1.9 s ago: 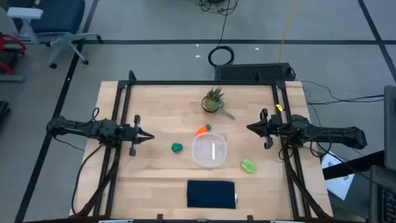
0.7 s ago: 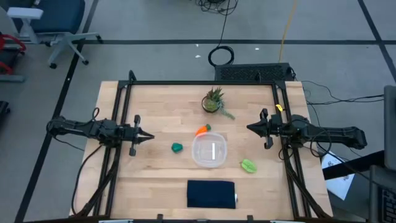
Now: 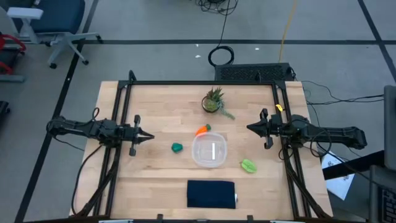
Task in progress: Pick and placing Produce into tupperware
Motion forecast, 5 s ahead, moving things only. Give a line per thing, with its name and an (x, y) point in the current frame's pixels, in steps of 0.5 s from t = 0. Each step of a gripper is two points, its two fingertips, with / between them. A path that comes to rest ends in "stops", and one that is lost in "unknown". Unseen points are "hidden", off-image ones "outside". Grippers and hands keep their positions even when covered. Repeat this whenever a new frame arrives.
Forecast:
robot's left gripper: (154, 137)/(154, 138) (154, 137)/(154, 138) (154, 136)/(154, 137) (154, 135)/(154, 136) (153, 134)/(153, 135) (152, 124)/(152, 125) (163, 122)/(163, 123) (165, 118)/(165, 119) (167, 115)/(167, 116) (173, 113)/(173, 114) (176, 116)/(176, 117)

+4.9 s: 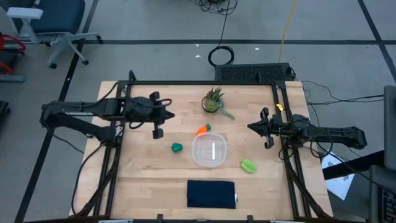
robot's left gripper: (175, 115)/(175, 116) (176, 117)/(176, 119) (177, 123)/(177, 124) (177, 128)/(177, 129) (178, 127)/(178, 128) (178, 125)/(178, 134) (179, 124)/(179, 138) (178, 133)/(177, 146) (178, 137)/(179, 149) stops

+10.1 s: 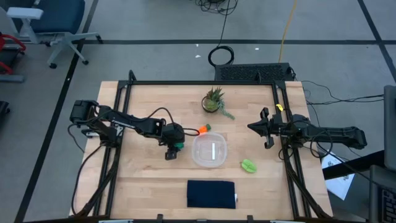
dark green toy pepper: (179, 145) (182, 140) (185, 136) (189, 135) (197, 138) (205, 140) (208, 144) (207, 144) (206, 145) stops
robot's left gripper: (181, 142)/(180, 150) (184, 137)/(183, 146) (188, 132)/(187, 141) (191, 131)/(189, 141) (199, 135)/(198, 144) (209, 137)/(207, 146) (211, 141)/(209, 150) (210, 140)/(208, 149) (209, 140)/(208, 149) (209, 142)/(208, 151) (208, 143)/(207, 152)

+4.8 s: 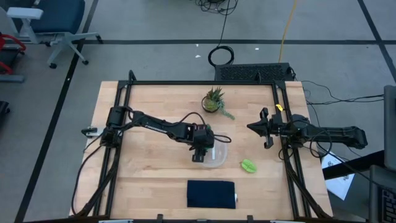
robot's left gripper: (208, 142)/(207, 151) (208, 143)/(207, 152) (208, 142)/(207, 151) (208, 142)/(206, 151) (208, 142)/(206, 153) (208, 142)/(206, 153) (209, 139)/(207, 150) (209, 139)/(206, 149) (208, 143)/(207, 144) (205, 139)/(204, 139) (200, 126)/(200, 126)

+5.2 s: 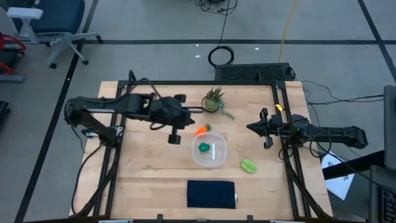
robot's left gripper: (194, 121)/(194, 121) (187, 117)/(187, 117) (179, 114)/(179, 114) (166, 117)/(166, 117) (165, 123)/(165, 123) (161, 120)/(161, 120) (160, 127)/(160, 127) stops

